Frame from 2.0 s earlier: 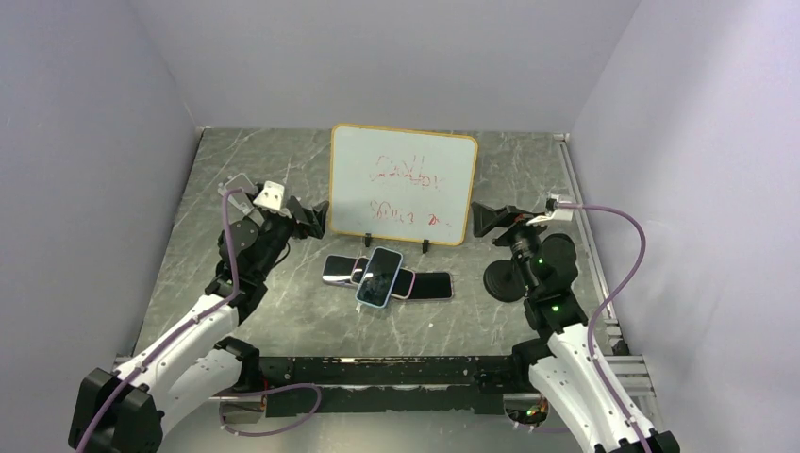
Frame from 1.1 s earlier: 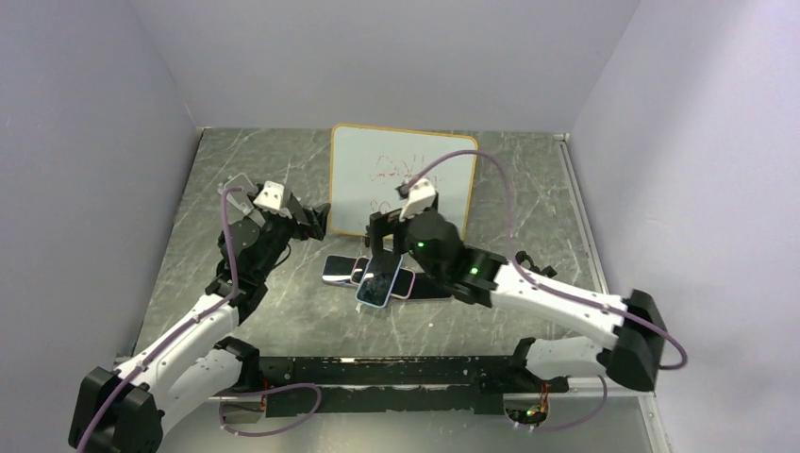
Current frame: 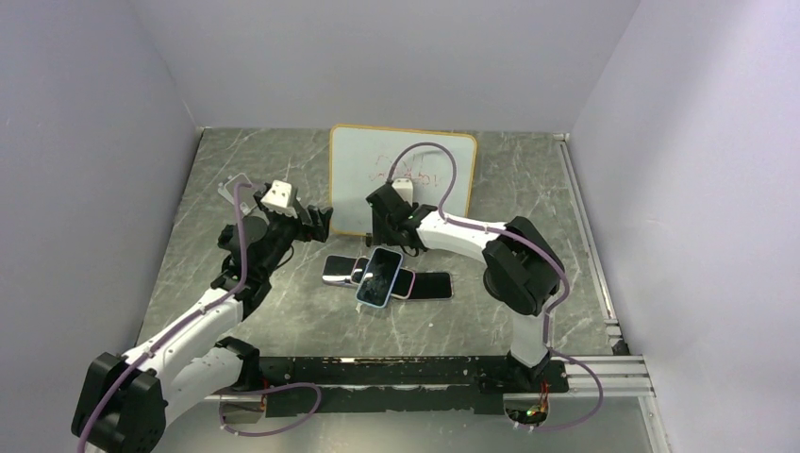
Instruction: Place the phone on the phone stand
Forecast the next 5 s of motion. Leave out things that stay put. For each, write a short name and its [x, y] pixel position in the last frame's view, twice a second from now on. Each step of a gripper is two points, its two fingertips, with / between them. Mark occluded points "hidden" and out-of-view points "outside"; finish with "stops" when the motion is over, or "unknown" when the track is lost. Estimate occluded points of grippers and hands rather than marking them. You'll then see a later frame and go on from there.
yellow-framed whiteboard: [401, 184] [394, 160] [388, 132] stops
dark phone stand with round wooden base: hidden hidden hidden [291, 218] [291, 218] [306, 211] [367, 192] [388, 197] stops
robot's left gripper: [296, 196]/[330, 207] [291, 197]/[327, 205] [281, 201]/[317, 205] [252, 193]/[284, 192] [282, 195]/[301, 199] [306, 192]/[307, 192] [373, 180]/[373, 181] [396, 182]/[398, 186] [355, 159]/[364, 172] [274, 105]/[288, 111] [236, 162]/[251, 164]
robot's right gripper: [380, 236]/[403, 236] [384, 211]/[406, 212] [367, 188]/[388, 191] [373, 191]/[398, 190] [378, 180]/[402, 176] [379, 185]/[403, 180] [381, 182]/[406, 176] [397, 182]/[424, 176] [404, 186]/[430, 180] [407, 188]/[433, 180] [413, 195]/[437, 184]

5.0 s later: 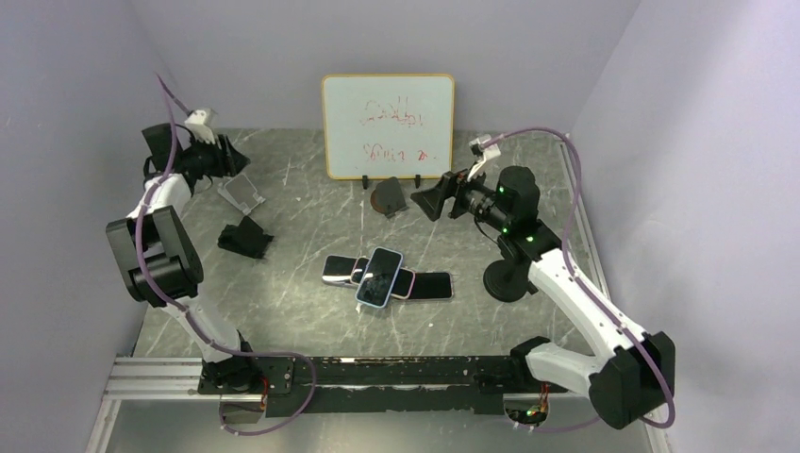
silver phone stand: [241, 193] [241, 193] [242, 192] [242, 190] [250, 187] [307, 167] [329, 184] [341, 206] stops
robot's left gripper: [236, 158]/[250, 161] [237, 182]/[251, 184] [220, 169]/[234, 170] [231, 185]/[241, 185] [244, 182]/[246, 182] [303, 160]/[304, 160] [322, 179]/[323, 180] [335, 195]/[337, 196] [340, 205]/[342, 206] [308, 179]/[318, 186] [240, 196]/[260, 197]
robot's right gripper: [412, 194]/[437, 183] [411, 208]/[433, 197] [408, 212]/[429, 200] [407, 213]/[427, 201] [406, 213]/[426, 202] [406, 213]/[426, 202] [405, 214]/[424, 203] stops

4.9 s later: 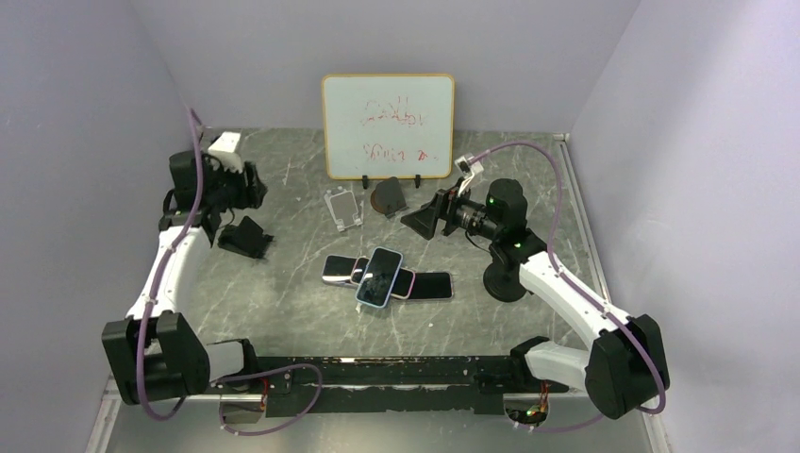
black folding phone stand: [246, 238] [246, 238] [246, 238] [257, 237] [272, 234] [289, 231] [296, 230] [296, 230] [296, 230] [296, 230] hidden
robot's left gripper: [246, 185]/[266, 188] [235, 224]/[253, 222] [240, 225]/[246, 225] [256, 221]/[257, 221] [295, 210]/[296, 211] [301, 212]/[301, 212] [294, 207]/[307, 214] [273, 180]/[294, 192] [281, 202]/[300, 211] [300, 222]/[315, 227] [353, 239]/[366, 245]
robot's right gripper: [402, 218]/[420, 207] [399, 221]/[415, 210] [398, 222]/[415, 211] [398, 222]/[414, 211] [394, 224]/[411, 215] [393, 225]/[411, 216] [394, 224]/[415, 215] [392, 263]/[412, 262] [378, 262]/[396, 261] [379, 250]/[384, 249] [377, 240]/[379, 239]

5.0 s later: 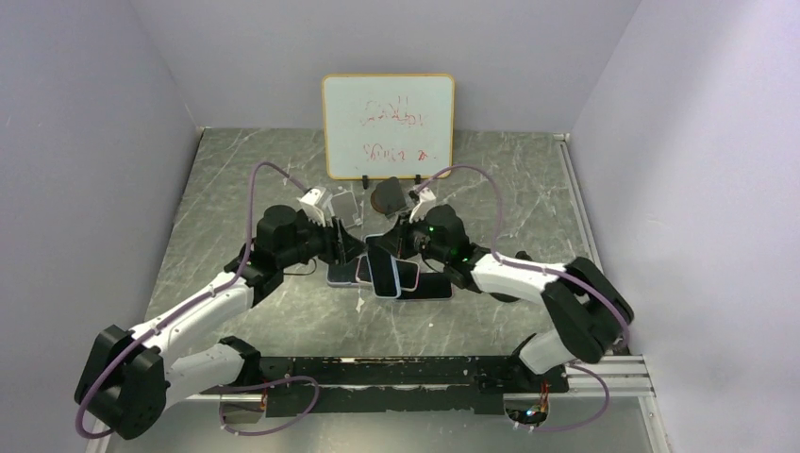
phone in light blue case: [382, 265] [387, 255] [389, 254] [391, 254] [392, 254] [391, 231] [396, 190] [393, 176] [391, 181] [390, 186] [389, 188]
robot's left gripper: [353, 238]/[366, 244] [371, 220]/[380, 229] [370, 217]/[379, 229] [377, 224]/[379, 228] [382, 231]/[383, 234] [387, 204]/[389, 206] [392, 164]/[394, 166] [385, 152]/[387, 153] [383, 164]/[385, 166] [376, 166]/[379, 167] [371, 170]/[376, 173]
robot's right gripper: [377, 239]/[379, 239] [381, 228]/[383, 227] [383, 227]/[384, 226] [383, 227]/[385, 225] [382, 221]/[392, 209] [427, 183]/[443, 169] [434, 189]/[449, 175] [433, 192]/[448, 178] [433, 195]/[447, 181] stops

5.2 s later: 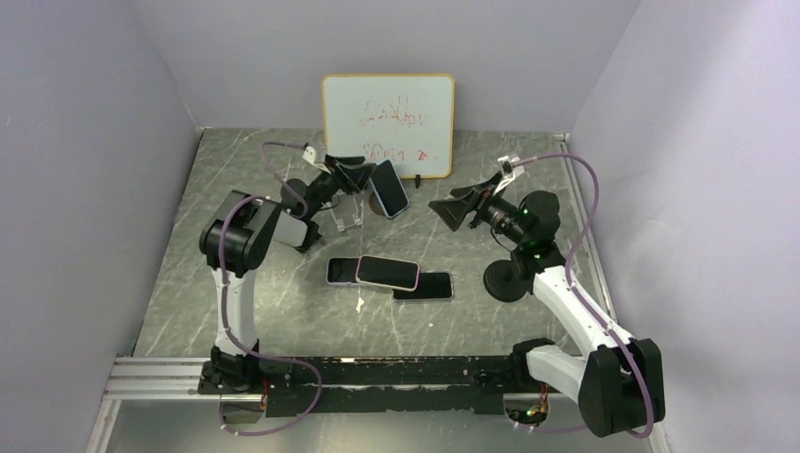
phone in pink case: [388, 273] [388, 273] [388, 273] [388, 273] [388, 272] [386, 263] [380, 249] [377, 247] [374, 244] [366, 228] [357, 209]
robot's left gripper: [366, 158]/[376, 165] [314, 125]/[339, 139] [302, 162]/[330, 172] [311, 187]/[337, 195] [314, 200]/[339, 209] [335, 245]/[355, 251] [345, 260]/[361, 260] [351, 253]/[365, 254] [354, 245]/[365, 248] [362, 239]/[367, 240] [358, 208]/[360, 209]
robot's right gripper: [430, 202]/[450, 191] [377, 254]/[399, 232] [383, 279]/[394, 247] [384, 287]/[391, 255] [386, 288]/[392, 262] [384, 273]/[391, 245] [379, 262]/[390, 233] [377, 260]/[388, 232] [374, 261]/[385, 233] [374, 261]/[385, 233] [376, 241]/[395, 210]

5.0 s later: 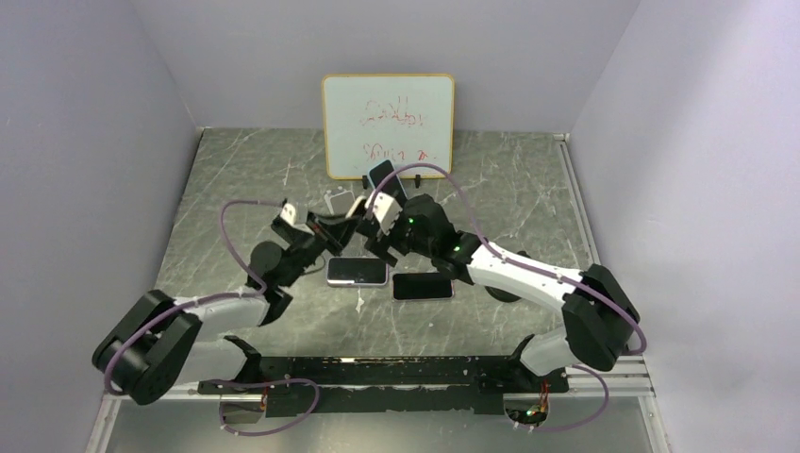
phone in pink case: [358, 212] [348, 157] [348, 175] [339, 190] [342, 195] stops
robot's left gripper: [358, 213]/[360, 214] [339, 148]/[341, 150] [342, 163]/[343, 165] [334, 176]/[336, 178] [337, 181]/[338, 183] [338, 184]/[339, 186] [340, 189]/[341, 191] [335, 185]/[341, 194] [303, 129]/[326, 155] [283, 183]/[309, 184] [285, 207]/[310, 206]
robot's right gripper: [374, 245]/[392, 214] [438, 200]/[477, 189] [440, 209]/[477, 199] [438, 211]/[475, 200] [434, 214]/[470, 201] [432, 215]/[468, 202] [432, 215]/[468, 202] [426, 217]/[462, 204] [375, 246]/[394, 214] [366, 287]/[371, 255] [357, 285]/[362, 252]

